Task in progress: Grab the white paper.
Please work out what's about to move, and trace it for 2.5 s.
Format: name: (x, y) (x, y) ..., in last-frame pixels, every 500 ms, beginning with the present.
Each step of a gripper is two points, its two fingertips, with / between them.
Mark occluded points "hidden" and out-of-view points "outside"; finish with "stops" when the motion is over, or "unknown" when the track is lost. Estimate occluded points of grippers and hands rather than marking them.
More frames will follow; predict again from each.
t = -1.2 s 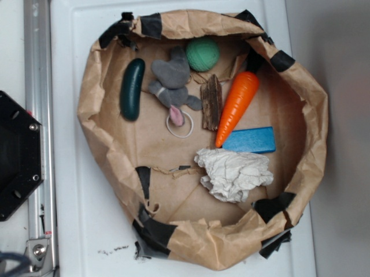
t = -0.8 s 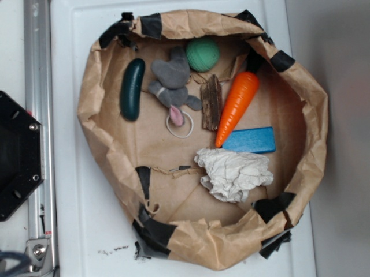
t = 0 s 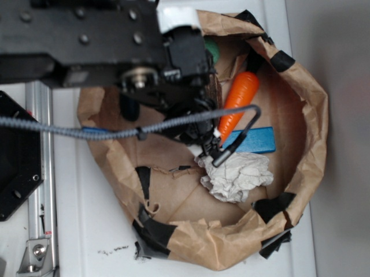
crumpled white paper: (234, 174) (234, 174) (234, 174) hidden (210, 140) (189, 121)
robot's right gripper: (163, 88)/(202, 132) (184, 117)/(220, 160) (217, 163)/(247, 208) (231, 172)/(252, 206) (215, 140)/(231, 171) (170, 106)/(186, 145)

